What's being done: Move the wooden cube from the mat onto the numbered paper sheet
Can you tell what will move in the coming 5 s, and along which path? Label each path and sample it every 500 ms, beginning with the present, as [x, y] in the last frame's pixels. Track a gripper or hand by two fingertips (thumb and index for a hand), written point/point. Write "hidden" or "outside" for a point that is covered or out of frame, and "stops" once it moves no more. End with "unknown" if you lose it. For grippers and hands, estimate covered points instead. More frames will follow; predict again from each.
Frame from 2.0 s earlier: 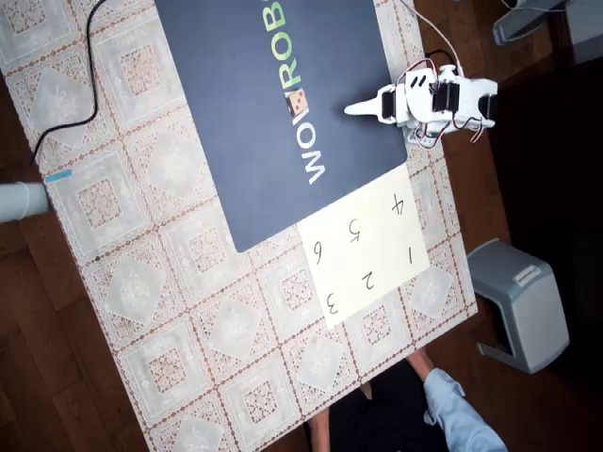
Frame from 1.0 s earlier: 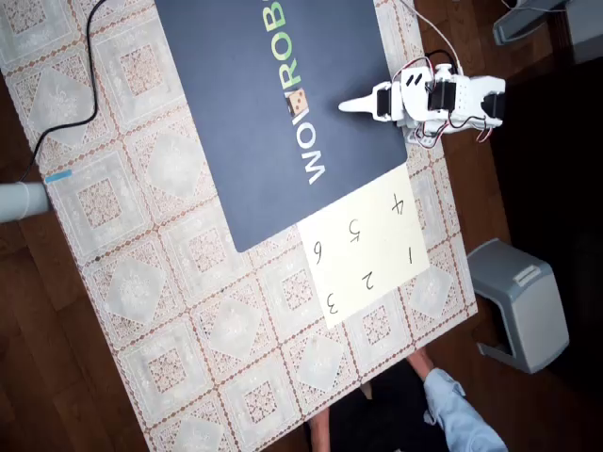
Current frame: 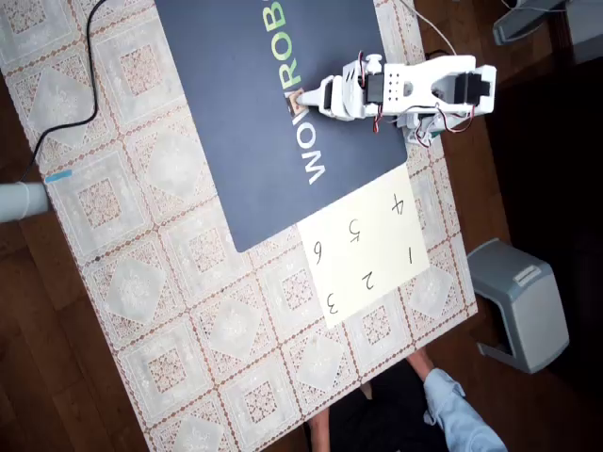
wooden cube with dots: [297, 102] [297, 102] [297, 102] [297, 102] [299, 103] [301, 113] [325, 248] [328, 283] [330, 292] [330, 295] [331, 297]
gripper: [321, 109]/[302, 104] [328, 100]/[313, 96] [312, 93]/[294, 87] [305, 100]/[285, 97] [305, 106]/[297, 108] [307, 112]/[300, 116] [329, 233]/[325, 243] [335, 291]/[333, 302] [332, 285]/[330, 296] [333, 286]/[329, 304] [334, 289]/[330, 307]

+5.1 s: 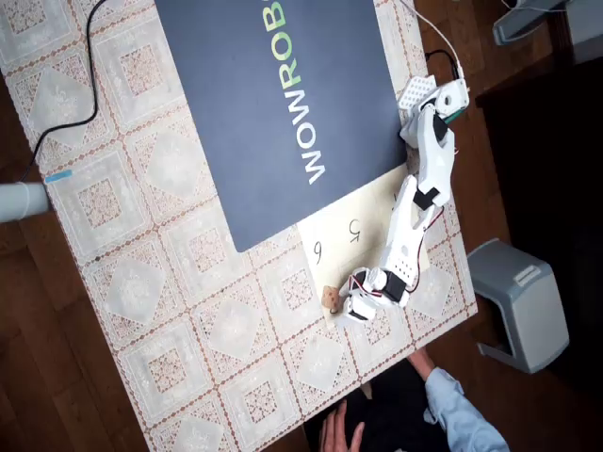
human hand on the left: [362, 424]/[344, 401] [341, 404]/[330, 401] stops
gripper: [336, 295]/[333, 314] [344, 278]/[343, 290] [339, 170]/[334, 178] [361, 125]/[351, 131] [360, 126]/[360, 126] stops

